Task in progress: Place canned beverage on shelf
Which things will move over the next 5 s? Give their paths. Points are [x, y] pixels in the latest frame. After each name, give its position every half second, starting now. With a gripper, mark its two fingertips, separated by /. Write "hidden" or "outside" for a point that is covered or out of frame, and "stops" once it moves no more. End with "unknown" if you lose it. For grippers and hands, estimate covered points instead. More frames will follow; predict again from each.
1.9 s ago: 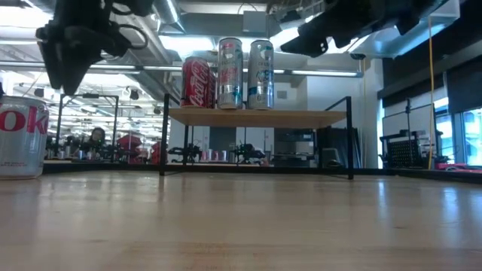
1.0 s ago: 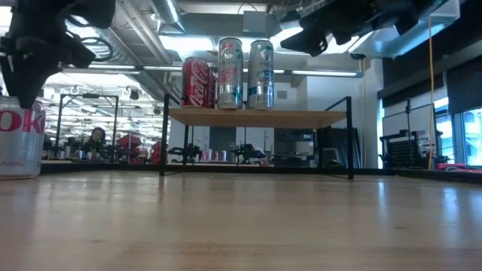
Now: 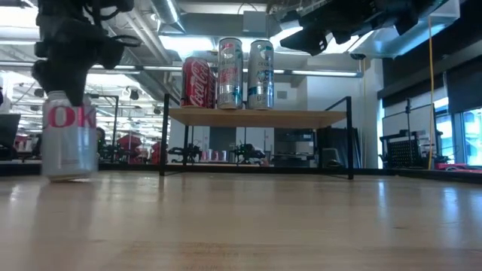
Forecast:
silver Diet Coke can: [70, 135] [86, 133] [102, 131] [100, 135] [101, 136] [104, 137] [129, 132] [198, 127] [248, 132] stops
robot's left gripper: [64, 115]/[75, 106] [97, 125]/[108, 115] [101, 114]/[109, 103] [102, 113]/[110, 102] [105, 116]/[114, 107] [96, 141]/[102, 139] [131, 139]/[134, 130] [201, 142]/[207, 137] [242, 151]/[256, 143] [209, 118]/[210, 106] [192, 157]/[193, 157]
robot's right gripper: [298, 23]/[281, 43] [298, 23]/[281, 44] [298, 24]/[281, 44] [299, 24]/[281, 44] [298, 24]/[281, 44] [299, 25]/[282, 45] [309, 21]/[285, 44] [342, 60]/[294, 82] [335, 79]/[292, 95] [332, 72]/[292, 95] [280, 116]/[252, 129]

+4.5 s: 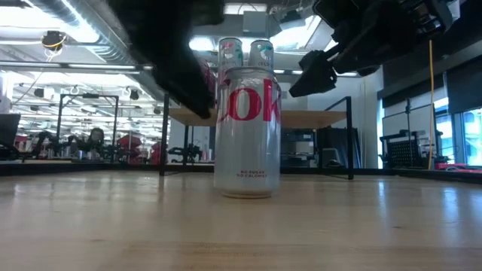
silver Diet Coke can: [248, 132] [247, 133] [245, 133] [244, 133] [278, 85] [303, 53] [296, 80] [292, 83] [288, 87] stops
robot's left gripper: [209, 118]/[210, 106] [192, 157]/[193, 157] [207, 148]/[216, 147] [203, 152]/[211, 152] [201, 152]/[206, 152] [202, 150]/[209, 149] [202, 149]/[210, 149] [202, 149]/[210, 149] [202, 149]/[210, 149] [205, 148]/[213, 146] [218, 115]/[226, 106]
robot's right gripper: [332, 72]/[292, 95] [280, 116]/[252, 129] [230, 128]/[218, 132] [224, 130]/[218, 132] [260, 61]/[263, 62] [288, 50]/[297, 53] [280, 77]/[290, 82] [273, 84]/[284, 89] [270, 76]/[284, 82] [281, 39]/[294, 46] outside/[309, 4]

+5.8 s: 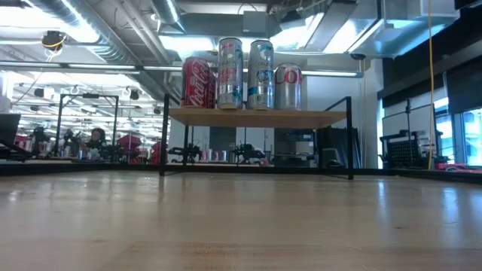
silver Diet Coke can: hidden hidden hidden hidden [11, 104] [189, 89] [232, 115] [249, 120] [251, 121] [251, 121] [259, 103]
robot's left gripper: outside outside outside outside [7, 102]/outside [185, 88]/[187, 60] [235, 105]/[239, 84] [247, 117]/[256, 91] [236, 62]/[238, 27] [165, 107]/[160, 121] [195, 133]/[205, 148]
robot's right gripper: outside outside outside outside outside/[336, 22] [419, 19]/[376, 56] [417, 67]/[378, 90] [405, 43]/[367, 72] [393, 3]/[352, 47] [303, 56]/[283, 83] [246, 118]/[231, 126]

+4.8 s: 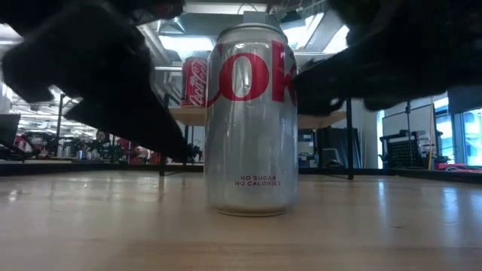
silver Diet Coke can: [252, 121] [271, 76] [291, 32] [295, 41] [295, 65] [292, 81] [290, 84] stops
robot's left gripper: [182, 137]/[189, 154] [197, 122]/[210, 133] [178, 132]/[186, 140] [228, 140]/[248, 146] [244, 140]/[264, 152] [248, 139]/[270, 150] [249, 141]/[270, 151] [249, 142]/[270, 152] [252, 134]/[271, 142] [204, 101]/[205, 105] [170, 139]/[169, 139]
robot's right gripper: [293, 87]/[263, 106] [213, 131]/[209, 129] [255, 33]/[249, 47] [279, 35]/[284, 41] [277, 70]/[283, 75] [276, 86]/[282, 90] [273, 87]/[282, 92] [280, 68]/[287, 74] [295, 4]/[296, 23] [327, 8]/[316, 31] [337, 33]/[319, 54]

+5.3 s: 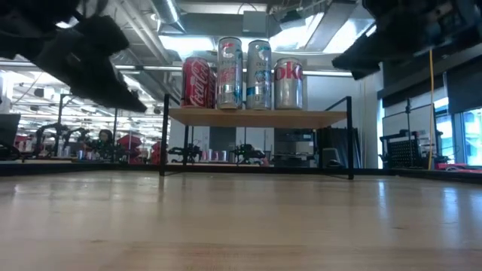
robot's left gripper: [147, 112]/[147, 112] [136, 102]/[136, 102] [132, 78]/[131, 78] [129, 66]/[128, 65] stops
robot's right gripper: [344, 53]/[333, 62] [348, 86]/[347, 87] [351, 94]/[350, 94] [358, 99]/[358, 99] [364, 102]/[364, 102] [368, 86]/[368, 86] stops

